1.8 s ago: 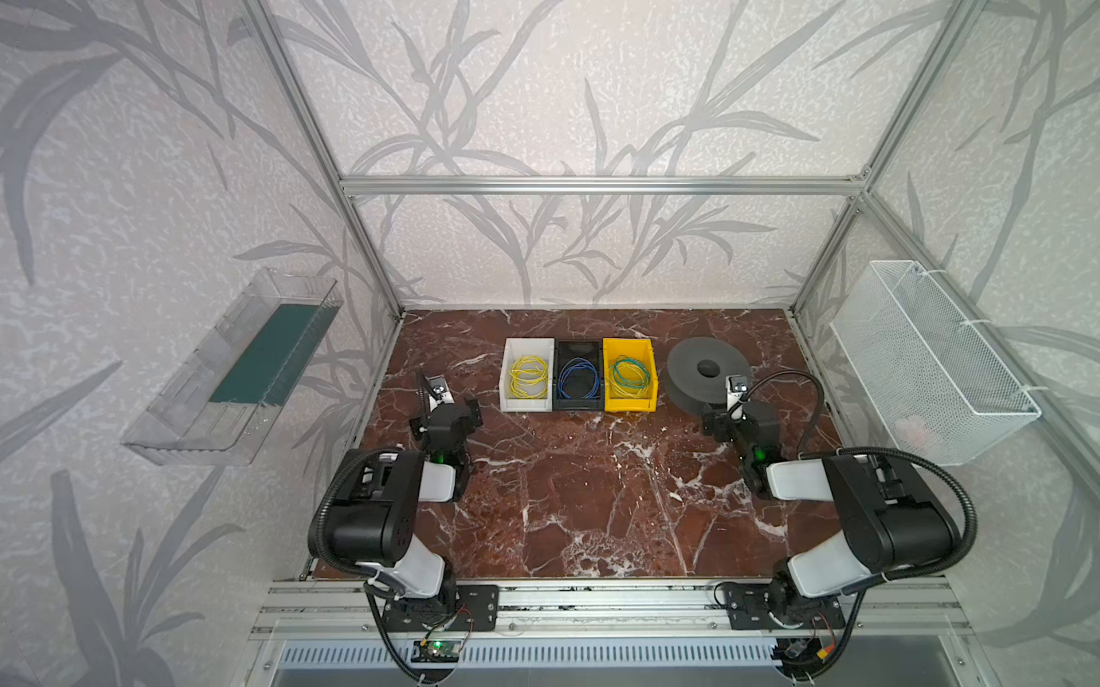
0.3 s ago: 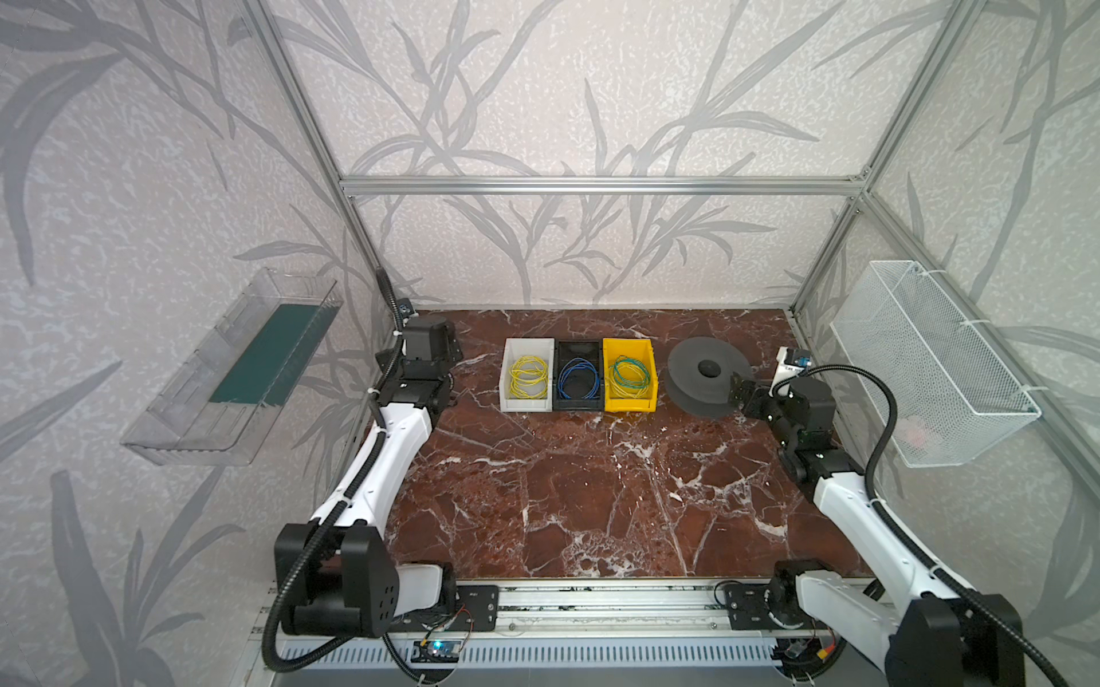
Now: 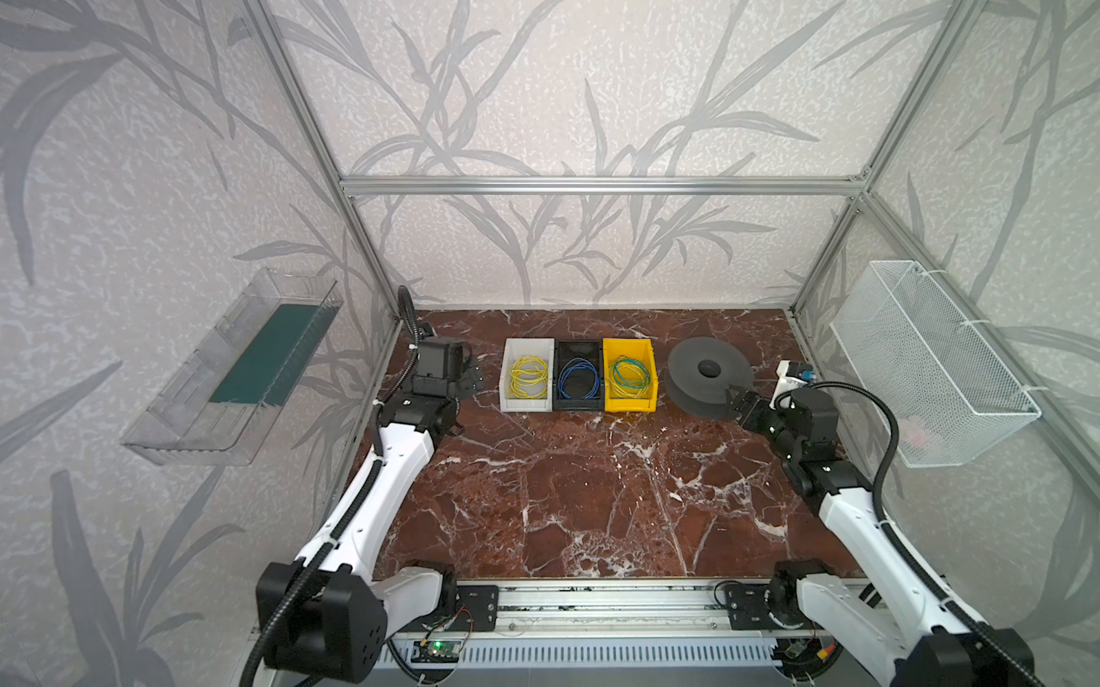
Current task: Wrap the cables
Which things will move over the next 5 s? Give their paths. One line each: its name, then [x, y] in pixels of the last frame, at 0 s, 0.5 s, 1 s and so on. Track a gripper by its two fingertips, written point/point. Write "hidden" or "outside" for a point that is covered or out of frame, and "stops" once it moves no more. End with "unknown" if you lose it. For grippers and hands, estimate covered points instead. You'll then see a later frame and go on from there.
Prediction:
grey spool: [708, 374] [708, 374] [708, 374] [708, 374] [708, 373] [716, 376] [733, 379] [677, 410] [571, 464] stops
robot's left gripper: [422, 381]/[467, 365] [449, 381]/[490, 367] [468, 368]/[503, 355] [476, 352]/[510, 339] [478, 355]/[512, 343] [483, 356]/[516, 345] [493, 356]/[524, 345] [493, 369]/[524, 359] [477, 395]/[509, 385] [486, 409]/[517, 398] [479, 414]/[511, 401]
robot's right gripper: [728, 386]/[760, 398] [729, 426]/[757, 450] [730, 390]/[746, 415] [726, 376]/[736, 398] [725, 375]/[727, 381] [733, 370]/[734, 371] [764, 376]/[765, 377] [670, 405]/[671, 406] [582, 441]/[583, 442] [576, 441]/[576, 442] [591, 447]/[602, 455]

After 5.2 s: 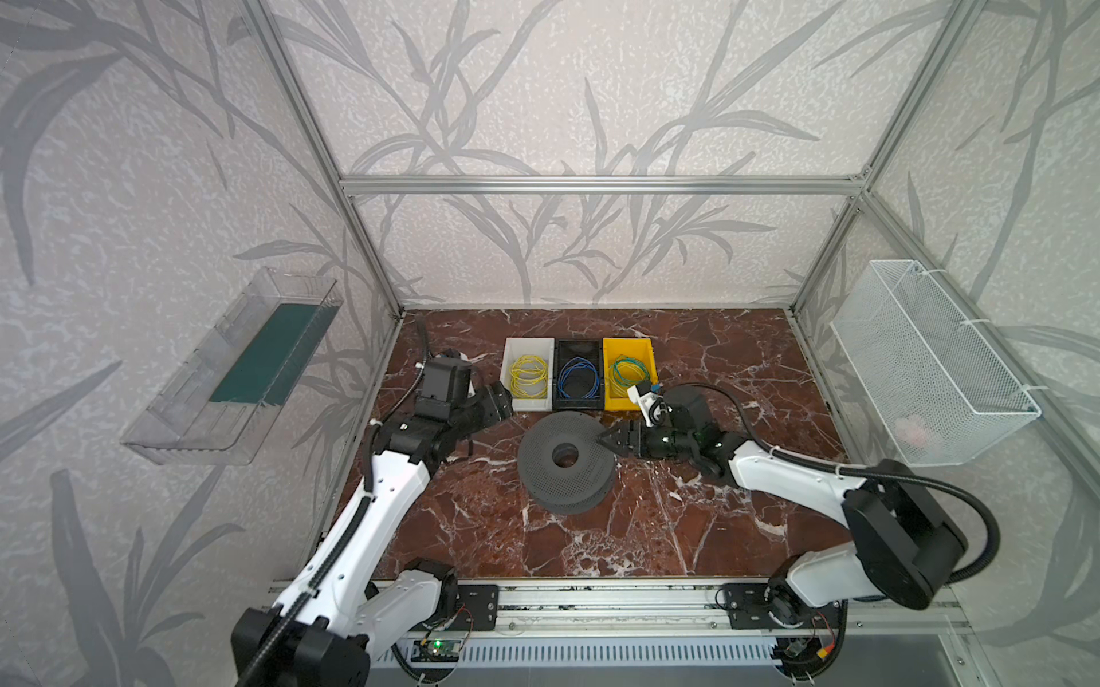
green cable: [631, 373] [631, 373] [631, 373] [631, 373] [630, 372] [628, 371] [627, 373] [625, 385] [622, 397] [610, 390] [599, 383]
robot's left gripper: [478, 411]/[511, 396] [486, 413]/[518, 400] [490, 415]/[521, 403] [493, 419]/[524, 408] [493, 419]/[524, 408] [492, 419]/[523, 408] [492, 418]/[523, 407] [498, 408]/[526, 398] [562, 379]/[580, 375] [585, 389]/[599, 389] [584, 397]/[598, 397]
robot's right gripper: [598, 439]/[614, 442] [625, 387]/[645, 382] [619, 380]/[633, 373] [620, 384]/[629, 378] [619, 377]/[628, 371] [620, 375]/[622, 373] [624, 362]/[624, 362] [637, 344]/[637, 344] [625, 402]/[625, 402] [608, 399]/[608, 399] [600, 390]/[600, 390]

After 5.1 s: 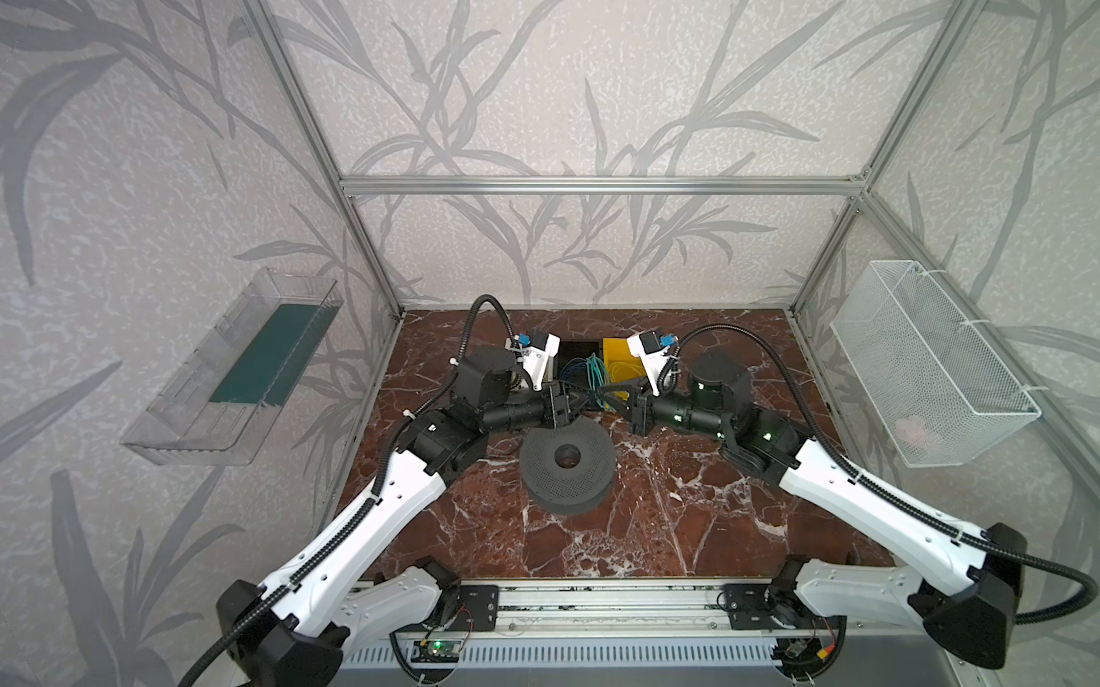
green cable: [596, 381] [604, 387] [601, 395] [596, 405] [594, 405] [593, 398] [581, 414] [577, 416] [570, 421] [573, 423] [589, 415]
robot's left gripper: [585, 397]/[596, 397] [585, 398]/[585, 398] [567, 391]/[582, 390] [572, 382]/[587, 384] [573, 378]/[577, 379] [550, 385]/[573, 392] [549, 378]/[573, 391] [549, 377]/[573, 390] [556, 379]/[559, 381] [551, 381]/[551, 381] [535, 376]/[535, 376]
robot's right gripper: [598, 391]/[598, 391] [598, 394]/[598, 394] [602, 404]/[602, 404] [594, 413]/[595, 413] [593, 416]/[593, 416] [592, 401]/[592, 401] [578, 404]/[578, 404] [574, 401]/[574, 401] [570, 410]/[571, 410] [581, 418]/[581, 418] [618, 407]/[618, 407]

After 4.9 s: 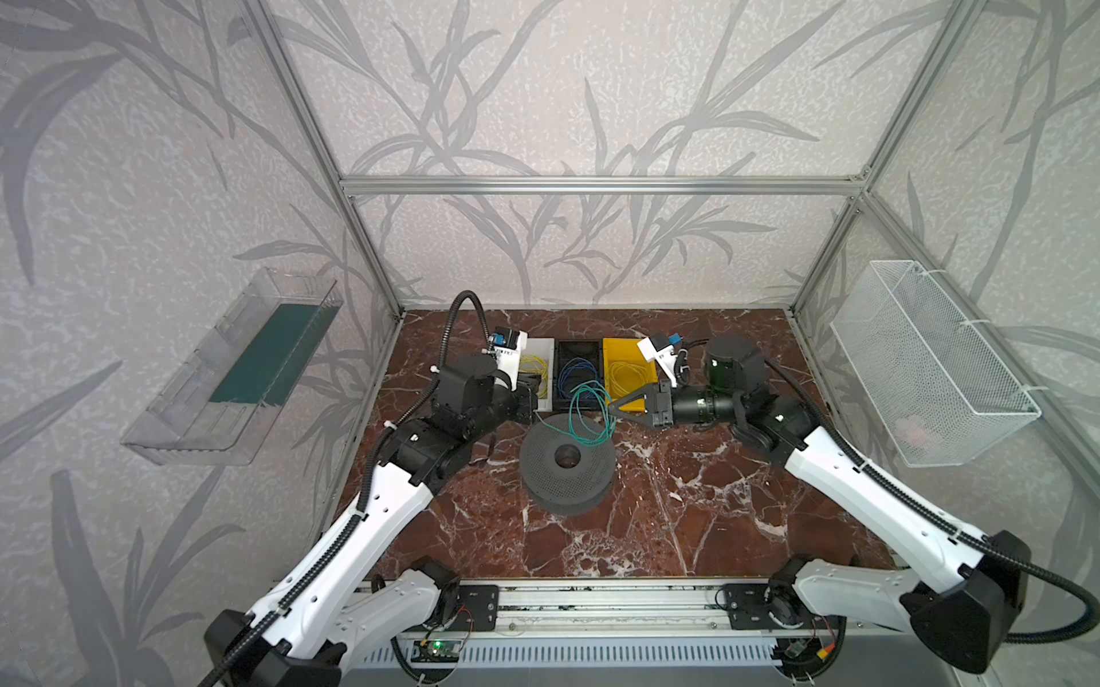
green cable: [588, 416] [593, 412] [593, 403] [591, 389] [588, 382] [585, 384] [590, 387] [593, 397] [594, 407] [597, 413] [598, 416]
robot's left gripper: [539, 377]/[539, 377] [555, 384]/[555, 384] [569, 403]/[581, 403] [533, 413]/[557, 413] [545, 423]/[565, 418] [554, 406]/[572, 403] [562, 403]/[562, 403] [542, 398]/[542, 398] [546, 409]/[546, 409] stops
robot's right gripper: [610, 408]/[610, 408] [627, 399]/[627, 399] [610, 382]/[610, 382] [611, 377]/[611, 377] [607, 373]/[607, 373] [603, 372]/[603, 372] [601, 381]/[601, 381] [613, 391]/[613, 391] [641, 382]/[653, 369] [628, 375]/[637, 366] [622, 384]/[628, 378]

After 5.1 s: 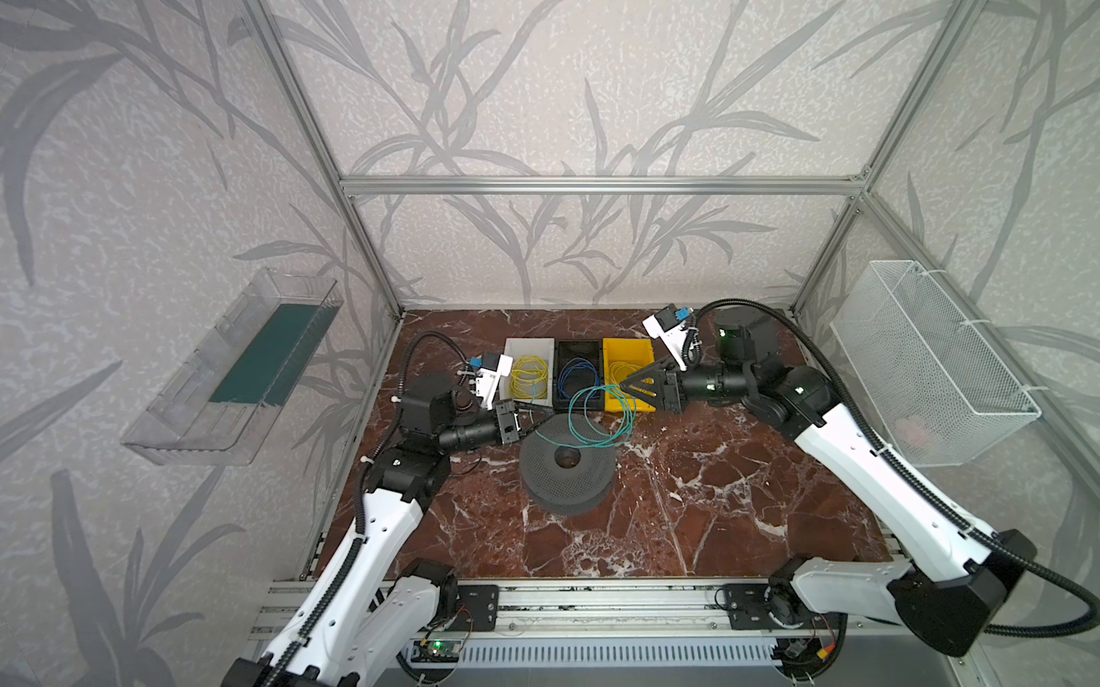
green cable: [598, 416] [600, 412] [610, 404] [610, 396] [587, 377] [577, 369] [580, 367] [583, 364] [583, 361] [567, 362] [562, 358]
robot's left gripper: [551, 413]/[551, 413] [551, 414]/[551, 414] [543, 410]/[544, 410] [520, 393]/[520, 393] [464, 323]/[464, 322] [408, 296]/[408, 296] [385, 277]/[385, 277] [492, 312]/[492, 312] stops
robot's right gripper: [621, 385]/[627, 380] [615, 392]/[617, 391] [655, 375]/[656, 375] [704, 376]/[704, 376] [749, 404]/[749, 404] [768, 414]/[769, 414] [770, 434]/[771, 434] [730, 405]/[756, 410] [649, 393]/[671, 380] [602, 394]/[622, 379] [602, 390]/[607, 387]

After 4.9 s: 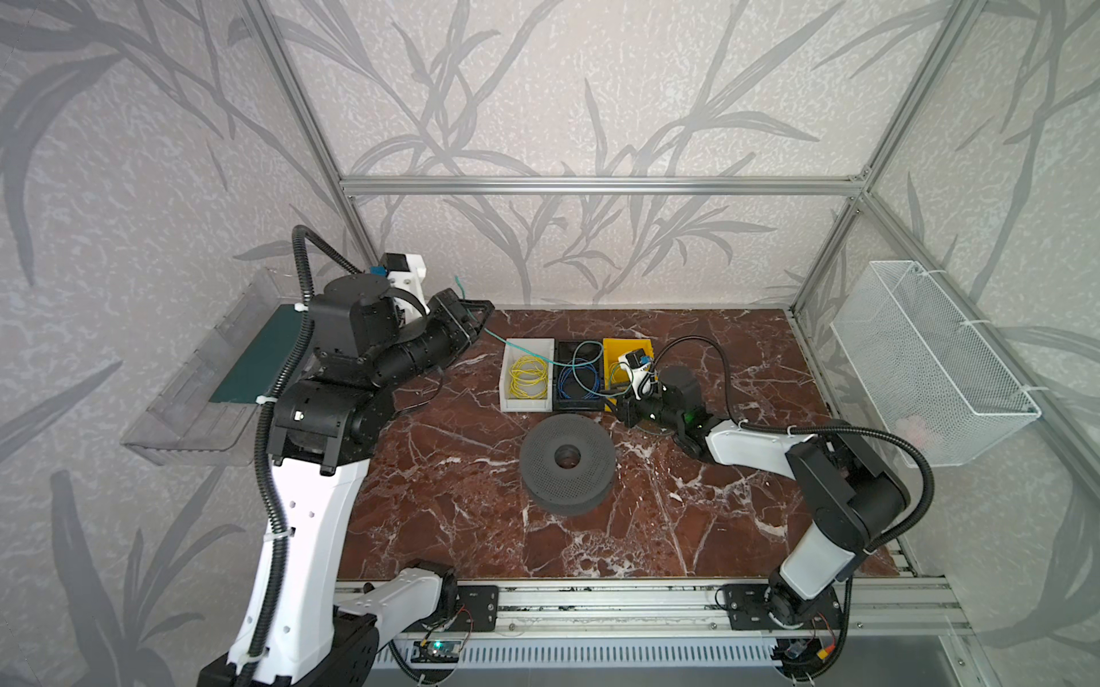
green cable: [564, 361] [557, 349] [536, 318] [544, 342] [560, 378] [576, 414] [584, 421] [581, 436] [602, 450] [585, 431] [572, 409]
robot's left gripper: [495, 306]/[495, 306] [474, 285]/[474, 285] [399, 240]/[400, 240] [391, 258]/[391, 258] [393, 298]/[408, 270] [471, 342]/[487, 325] [569, 408]/[585, 395] [582, 386]/[601, 377] [588, 375]/[603, 369] [595, 364]/[595, 364] [570, 363]/[571, 363]
robot's right gripper: [600, 393]/[609, 387] [636, 392]/[636, 392] [681, 384]/[681, 384] [701, 378]/[702, 378] [679, 388]/[679, 388] [633, 401]/[633, 401] [605, 392]/[605, 391] [598, 398]/[598, 398] [594, 410]/[594, 410] [589, 411]/[591, 410] [651, 402]/[668, 389]

